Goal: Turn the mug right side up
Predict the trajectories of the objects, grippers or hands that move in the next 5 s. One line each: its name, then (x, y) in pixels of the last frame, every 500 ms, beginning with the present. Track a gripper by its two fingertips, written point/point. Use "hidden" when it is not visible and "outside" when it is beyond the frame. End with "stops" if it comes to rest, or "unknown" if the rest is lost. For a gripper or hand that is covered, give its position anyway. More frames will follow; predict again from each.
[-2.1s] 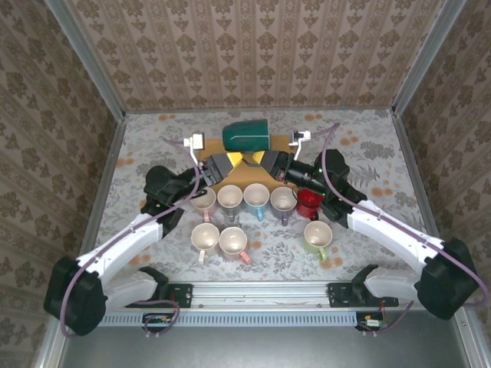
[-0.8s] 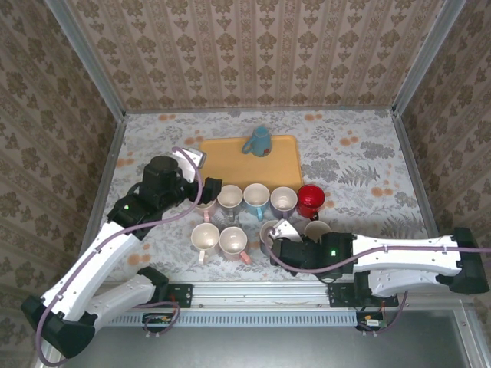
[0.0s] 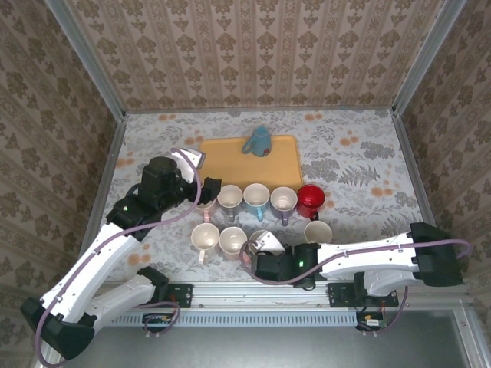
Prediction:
blue mug with red flower: (259, 142) (259, 142) (259, 142) (259, 142) (259, 142) (259, 142) (259, 142) (260, 140) (255, 134) (241, 123) (242, 127)
robot's left gripper: (196, 169)/(218, 179) (196, 169)/(218, 179) (197, 169)/(218, 179) (215, 167)/(235, 176) (244, 144)/(263, 150) (246, 140)/(261, 150) (239, 137)/(251, 146) (245, 141)/(251, 145) (248, 142)/(250, 143) (231, 133)/(233, 133) (233, 132)/(233, 131)
robot's right gripper: (274, 259)/(277, 257) (268, 260)/(277, 252) (272, 254)/(286, 240) (279, 214)/(296, 207) (287, 207)/(304, 200) (299, 215)/(317, 207) (297, 220)/(315, 212) (293, 222)/(311, 214) (294, 223)/(312, 215) (297, 219)/(314, 211) (282, 200)/(299, 195)

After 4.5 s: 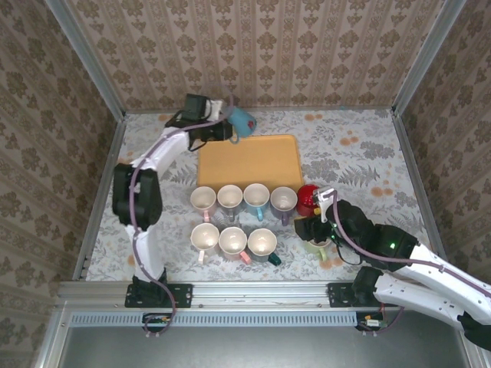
blue mug with red flower: (241, 123) (242, 127) (244, 131) (247, 137) (257, 146) (267, 155) (286, 207) (299, 226) (296, 233) (293, 237) (291, 240)
robot's left gripper: (231, 132)/(233, 132) (233, 133)/(233, 132) (237, 145)/(237, 145) (242, 156)/(242, 156) (244, 157)/(244, 156) (240, 166)/(246, 164) (212, 167)/(228, 176) (207, 170)/(224, 179) stops
robot's right gripper: (297, 219)/(314, 211) (281, 199)/(299, 195) (264, 162)/(277, 166) (252, 154)/(259, 156) (253, 155)/(254, 155) (271, 167)/(272, 167) (300, 233)/(302, 232) (308, 243)/(310, 242) (301, 252)/(303, 251) (298, 257)/(300, 256) (294, 260)/(302, 256)

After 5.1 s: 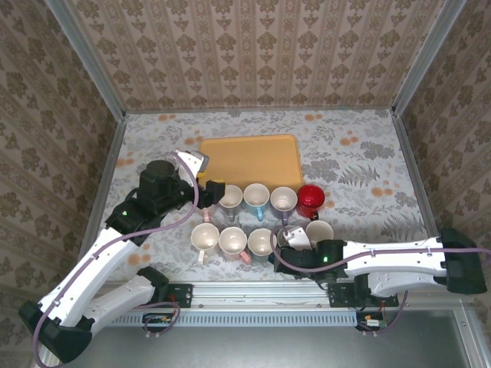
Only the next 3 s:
robot's left gripper: (207, 172)/(224, 182) (208, 172)/(225, 183) (187, 164)/(211, 164) (138, 166)/(166, 162) (147, 181)/(174, 180) (143, 176)/(170, 173) (143, 176)/(170, 173)
robot's right gripper: (293, 260)/(302, 256) (290, 258)/(306, 250) (279, 189)/(310, 182) (333, 137)/(365, 139) (346, 179)/(372, 185) (332, 168)/(359, 171) (332, 168)/(359, 171)

